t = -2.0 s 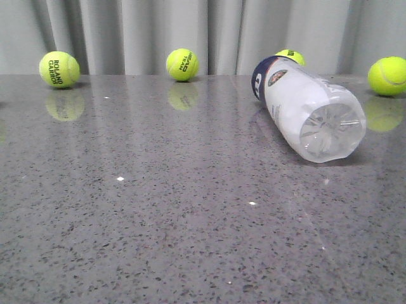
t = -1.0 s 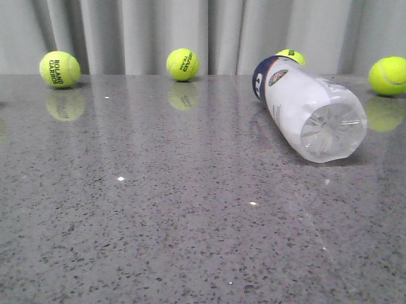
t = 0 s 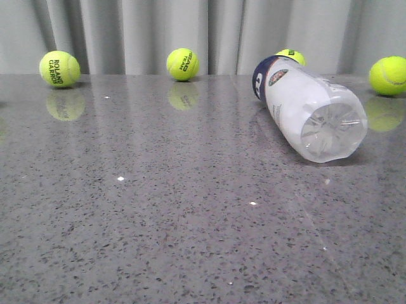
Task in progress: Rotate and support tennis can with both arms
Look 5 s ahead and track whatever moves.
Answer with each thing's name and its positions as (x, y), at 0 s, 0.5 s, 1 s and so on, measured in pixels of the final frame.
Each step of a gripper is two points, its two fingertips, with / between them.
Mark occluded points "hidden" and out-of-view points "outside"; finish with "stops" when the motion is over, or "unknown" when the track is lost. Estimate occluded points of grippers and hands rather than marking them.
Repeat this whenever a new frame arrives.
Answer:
white and blue tennis can: (306, 106) (306, 106) (306, 106) (306, 106) (304, 106) (308, 106) (300, 88) (265, 56) (231, 58) (227, 78) (223, 99)
right gripper: outside outside outside (299, 28)/(366, 41) (266, 90)/(333, 89) (262, 114)/(336, 109) (260, 99)/(312, 94) (243, 81)/(266, 75) (231, 92)/(238, 82) (228, 105)/(231, 94) (226, 118)/(224, 105)

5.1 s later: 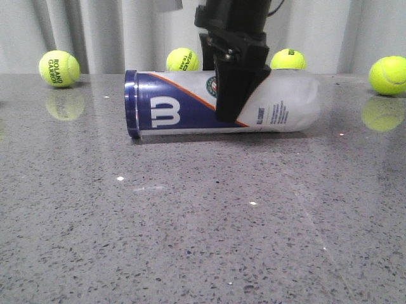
white and blue tennis can: (222, 103) (221, 101) (226, 110) (231, 118) (234, 124) (235, 126) (233, 122) (234, 122) (235, 124) (235, 124) (236, 120)
left gripper: outside outside outside outside outside outside outside outside (112, 42)/(90, 120) (165, 59)/(147, 119) (171, 81)/(165, 99)
right gripper: (226, 121)/(222, 108) (207, 50)/(239, 34) outside (377, 8)/(400, 0) outside outside outside outside outside outside outside

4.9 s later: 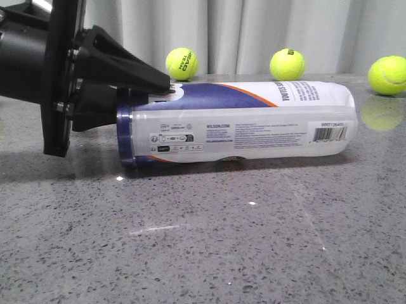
white and blue tennis can: (236, 122) (236, 110) (181, 18) (124, 39) (121, 42) (131, 37) (145, 30) (162, 28) (169, 27) (172, 27) (173, 27)
left gripper: (169, 84)/(164, 103) (175, 70)/(169, 85) outside outside outside outside outside outside outside outside outside

